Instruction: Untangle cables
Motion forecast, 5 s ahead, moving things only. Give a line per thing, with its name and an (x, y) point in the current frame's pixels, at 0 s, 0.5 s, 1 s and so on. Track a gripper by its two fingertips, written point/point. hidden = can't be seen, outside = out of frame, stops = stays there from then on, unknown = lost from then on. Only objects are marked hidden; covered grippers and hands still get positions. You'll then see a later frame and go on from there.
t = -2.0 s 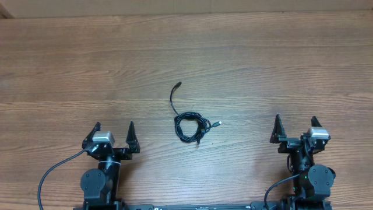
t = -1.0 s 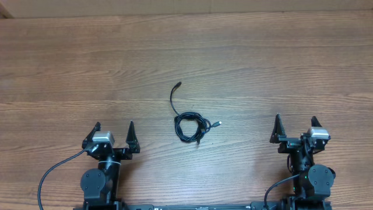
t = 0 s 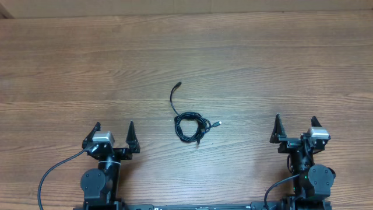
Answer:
robot's left gripper: (101, 124)/(131, 122) (101, 124)/(131, 122) (103, 123)/(133, 123) (109, 126)/(139, 129) (110, 126)/(141, 130) (141, 132)/(163, 137) (145, 137)/(165, 135) (148, 145)/(171, 139) (161, 146)/(180, 142) (168, 145)/(187, 141) (176, 136)/(191, 133)

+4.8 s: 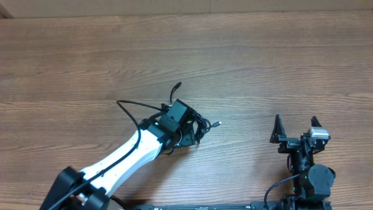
coiled black cable bundle: (191, 124) (193, 123) (194, 124) (195, 126) (195, 128) (196, 130) (196, 130) (196, 130) (196, 130) (197, 130) (199, 130)
robot's left gripper: (172, 139)/(190, 136) (178, 135)/(190, 133) (182, 131)/(182, 131) (182, 131)/(182, 131) (182, 136)/(182, 136) (182, 139)/(182, 139) (182, 139)/(182, 139) (182, 139)/(182, 139) (182, 139)/(182, 139) (182, 139)/(182, 139) (185, 155)/(203, 139)
robot's right gripper: (279, 116)/(311, 117) (279, 116)/(311, 117) (279, 116)/(311, 117) (279, 116)/(311, 117) (279, 116)/(311, 117) (279, 116)/(311, 117) (257, 125)/(267, 123) (242, 142)/(247, 137) (244, 136)/(251, 142) (243, 139)/(256, 152) (245, 144)/(259, 157)

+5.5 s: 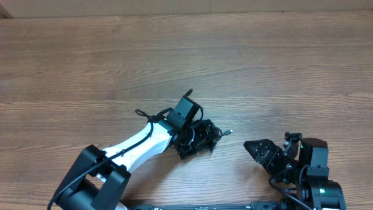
coiled black cable bundle: (202, 130) (204, 131) (204, 131) (204, 131) (204, 131) (204, 131) (196, 123) (200, 136) (200, 139) (199, 139) (194, 132)
robot's left gripper: (196, 152)/(218, 137) (176, 144)/(204, 145) (177, 114)/(188, 122) (193, 120)/(195, 122) (170, 100)/(198, 96) (181, 100)/(181, 100) (185, 93)/(185, 93) (194, 113)/(194, 113) (196, 126)/(197, 126) (177, 108)/(177, 108) (177, 108)/(177, 108)
robot's right gripper: (245, 146)/(260, 160) (248, 149)/(264, 164) (251, 149)/(267, 167) (252, 149)/(267, 167) (252, 150)/(267, 168) (252, 150)/(267, 169) (252, 150)/(267, 169) (252, 150)/(268, 169) (252, 150)/(268, 169) (243, 149)/(256, 165) (240, 148)/(250, 161)

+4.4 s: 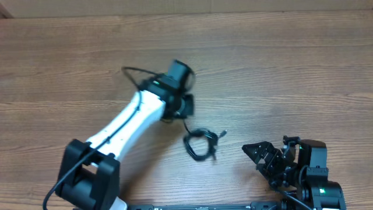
coiled black cable bundle: (200, 141) (195, 133) (194, 131) (195, 131) (194, 129) (194, 127) stops
robot's left gripper: (188, 114)/(188, 114) (173, 107)/(173, 106) (176, 110)/(176, 110) (178, 115)/(178, 115) (176, 118)/(177, 118) (179, 118)/(179, 117) (182, 116)/(182, 116) (190, 133)/(190, 133) (192, 130)/(192, 130) (193, 128)/(193, 128) (197, 124)/(197, 124)
robot's right gripper: (244, 149)/(257, 165) (240, 150)/(251, 164) (228, 148)/(237, 159) (207, 149)/(215, 158) (200, 139)/(202, 142) (204, 141)/(204, 141) (205, 141)/(205, 141) (206, 141)/(206, 141) (206, 141)/(206, 141) (206, 142)/(206, 142) (203, 143)/(203, 143)

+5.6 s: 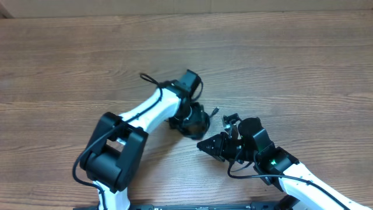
coiled black cable bundle: (194, 123) (185, 117) (185, 118) (180, 120) (177, 116) (173, 112) (173, 107) (174, 104) stops
robot's left gripper: (181, 126)/(201, 122) (174, 120)/(198, 114) (185, 110)/(185, 110) (188, 121)/(189, 121) (186, 119)/(186, 119) (171, 111)/(173, 110) (163, 111)/(177, 105) (160, 100)/(185, 92) (157, 113)/(175, 113) (165, 109)/(174, 115) (172, 111)/(173, 111)
robot's right gripper: (199, 146)/(199, 146) (200, 147)/(200, 147) (202, 147)/(203, 148) (203, 148)/(203, 148) (204, 149)/(204, 150) (204, 150)/(205, 150) (199, 153)/(202, 154) (200, 151)/(203, 152) (203, 154)/(207, 156) stops

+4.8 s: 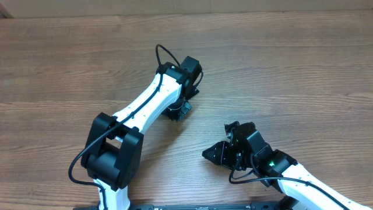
coiled black cable bundle: (174, 104) (174, 104) (174, 104) (173, 105) (172, 105) (172, 105) hidden hidden hidden (183, 96) (184, 97)
robot's left gripper: (169, 111)/(172, 115) (175, 109)/(175, 109) (169, 108)/(176, 114) (175, 105)/(184, 117) (174, 120)/(177, 125) (170, 106)/(170, 106) (174, 100)/(174, 100) (160, 96)/(161, 96) (161, 97)/(164, 96) (197, 96)/(215, 93) (177, 96)/(201, 91)
robot's right gripper: (205, 155)/(209, 156) (205, 155)/(209, 157) (206, 155)/(210, 157) (207, 155)/(211, 157) (207, 155)/(212, 157) (207, 154)/(213, 156) (208, 156)/(214, 158) (209, 156)/(214, 158) (209, 155)/(215, 157) stops

